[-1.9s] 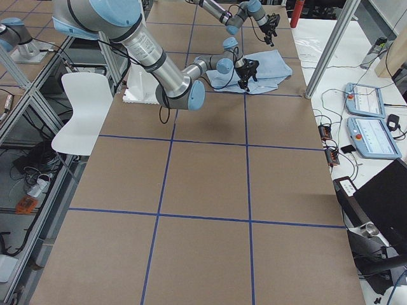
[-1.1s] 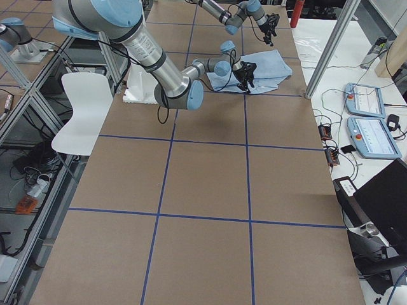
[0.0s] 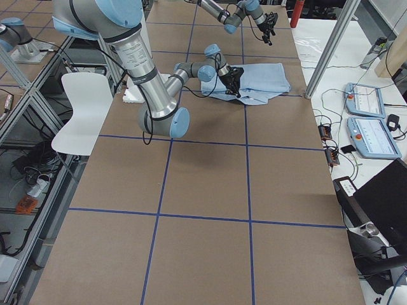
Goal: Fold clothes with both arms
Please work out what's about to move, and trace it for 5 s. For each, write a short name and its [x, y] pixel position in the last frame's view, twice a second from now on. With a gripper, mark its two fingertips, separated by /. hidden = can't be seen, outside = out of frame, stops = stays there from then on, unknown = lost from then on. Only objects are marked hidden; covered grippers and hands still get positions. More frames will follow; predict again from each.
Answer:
light blue shirt: [247, 83] [245, 87] [243, 90] [240, 93] stops
robot's right gripper: [239, 98]/[239, 98] [230, 105]/[230, 105] [234, 104]/[232, 107] [239, 92]/[236, 103] [245, 81]/[243, 89] [235, 81]/[234, 87] [232, 86]/[230, 92] [232, 90]/[231, 96] [232, 93]/[232, 97] [232, 97]/[232, 101] [228, 113]/[230, 116]

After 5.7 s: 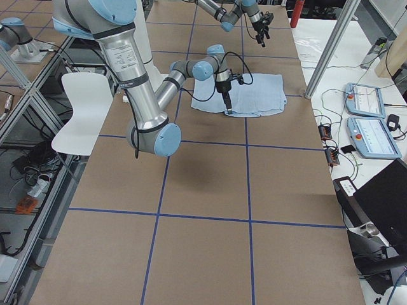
robot's left gripper: [268, 39]/[264, 47] [251, 42]/[247, 47] [225, 52]/[223, 54] [210, 65]/[209, 68] [205, 70]/[203, 73] [202, 74]/[201, 76] stops
robot's right gripper: [228, 107]/[230, 114] [226, 94]/[226, 106] [223, 96]/[219, 110] [223, 96]/[219, 110] [222, 96]/[218, 110] [222, 95]/[218, 109] [222, 95]/[218, 109] [220, 95]/[215, 108] [213, 86]/[204, 96] [205, 90]/[197, 96] [202, 94]/[194, 100]

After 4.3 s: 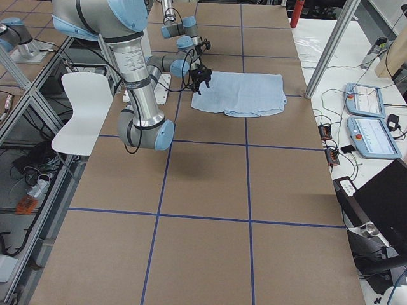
light blue shirt: [240, 94] [240, 94] [240, 94] [240, 94] [240, 93] [239, 92] [239, 92] [230, 88] [227, 87] [232, 88] [237, 89]
robot's left gripper: [201, 75]/[201, 75] [201, 75]/[201, 75] [201, 75]/[201, 75] [201, 75]/[201, 75] [201, 75]/[201, 75] [201, 75]/[201, 75] [198, 69]/[198, 69] [191, 51]/[190, 51] [210, 53]/[210, 53] [234, 53]/[234, 53] [245, 60]/[245, 60]
robot's right gripper: [208, 88]/[200, 95] [203, 93]/[195, 99] [202, 96]/[193, 102] [201, 96]/[192, 102] [201, 95]/[194, 100] [200, 97]/[200, 97] [204, 90]/[203, 90] [198, 73]/[198, 73] [209, 69]/[209, 69] [236, 77]/[236, 77] [250, 82]/[250, 82]

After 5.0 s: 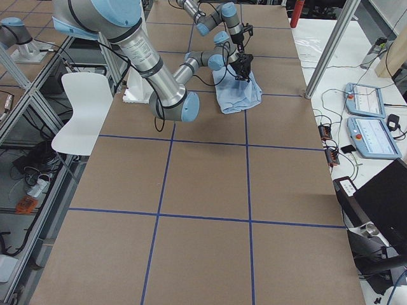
robot's left gripper: [244, 59]/[244, 59] [248, 63]/[248, 63] [249, 64]/[249, 64] [250, 60]/[249, 66] [249, 61]/[248, 69] [254, 62]/[254, 70] [265, 51]/[264, 60] [270, 32]/[266, 41] [268, 7]/[261, 14] outside outside/[239, 4]
robot's right gripper: [250, 82]/[250, 82] [253, 84]/[252, 84] [255, 85]/[254, 86] [260, 78]/[254, 88] [260, 79]/[254, 90] [260, 82]/[254, 93] [258, 85]/[254, 95] [256, 90]/[254, 101] [256, 119]/[258, 133] [244, 164]/[249, 182] [218, 188]/[220, 209]

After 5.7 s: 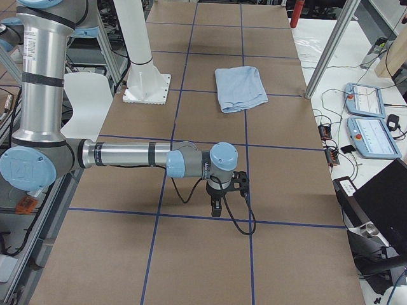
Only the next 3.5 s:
robot's right gripper: [213, 192]/[214, 213] [214, 191]/[216, 211] [217, 185]/[219, 206] [215, 188]/[216, 210] [214, 190]/[215, 212] [213, 193]/[214, 215] stops

